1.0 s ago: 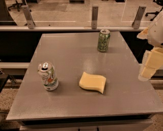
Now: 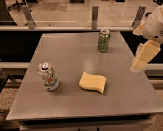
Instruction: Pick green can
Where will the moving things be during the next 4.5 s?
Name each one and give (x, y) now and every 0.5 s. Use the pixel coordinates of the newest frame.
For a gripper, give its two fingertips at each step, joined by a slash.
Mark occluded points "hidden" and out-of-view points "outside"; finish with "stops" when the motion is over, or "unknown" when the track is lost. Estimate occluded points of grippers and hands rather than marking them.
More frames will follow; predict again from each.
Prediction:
green soda can: (104, 41) (104, 41) (104, 41) (104, 41) (104, 41) (104, 41) (104, 41) (103, 40) (104, 37) (104, 34)
robot gripper: (135, 70)/(136, 57) (124, 60)/(126, 48) (116, 54)/(119, 43) (110, 49)/(113, 39) (106, 46)/(109, 37) (102, 45)/(106, 36) (99, 43)/(103, 35) (100, 41)/(103, 36) (101, 38)/(103, 33) (101, 35)/(103, 30)

